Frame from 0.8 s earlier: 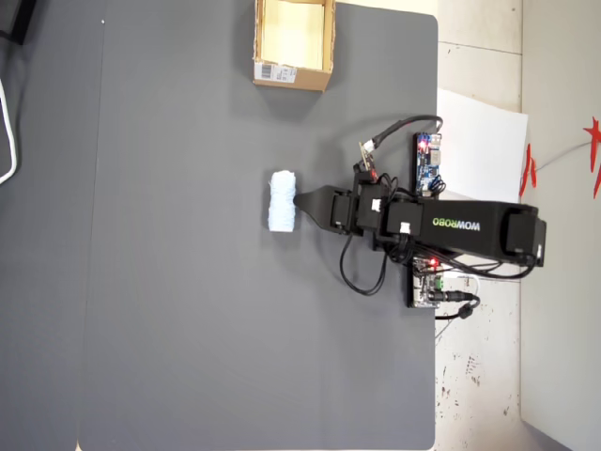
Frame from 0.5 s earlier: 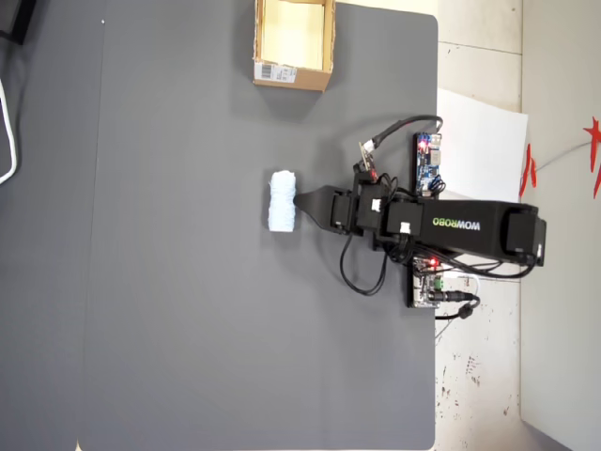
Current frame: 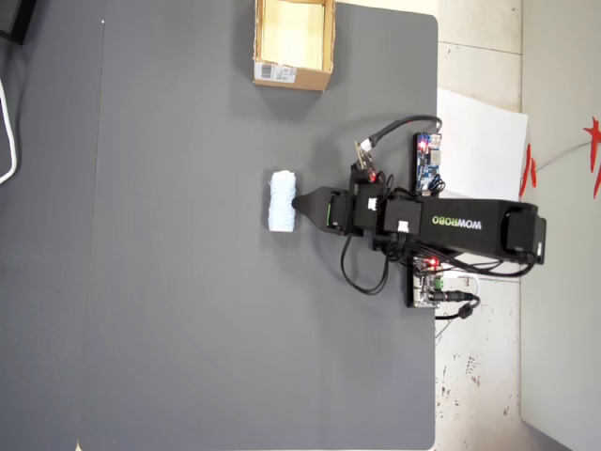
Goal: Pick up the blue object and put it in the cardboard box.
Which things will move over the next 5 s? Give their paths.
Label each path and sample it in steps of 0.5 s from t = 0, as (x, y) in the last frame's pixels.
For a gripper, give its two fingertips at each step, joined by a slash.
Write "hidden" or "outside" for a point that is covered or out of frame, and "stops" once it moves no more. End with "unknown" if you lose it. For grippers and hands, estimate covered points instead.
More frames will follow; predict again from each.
light blue yarn spool: (282, 201) (282, 201) (282, 201) (285, 194) (291, 178) (296, 149) (291, 98) (286, 47) (289, 36) (294, 48) (294, 48)
black robot gripper: (292, 203)/(300, 205) (280, 203)/(299, 205) (270, 203)/(297, 205) (269, 196)/(296, 198) (276, 179)/(299, 184) (285, 144)/(302, 157) (290, 85)/(300, 111) (295, 26)/(298, 65) (285, 52)/(290, 88) (273, 130)/(283, 153) (285, 184)/(293, 192)

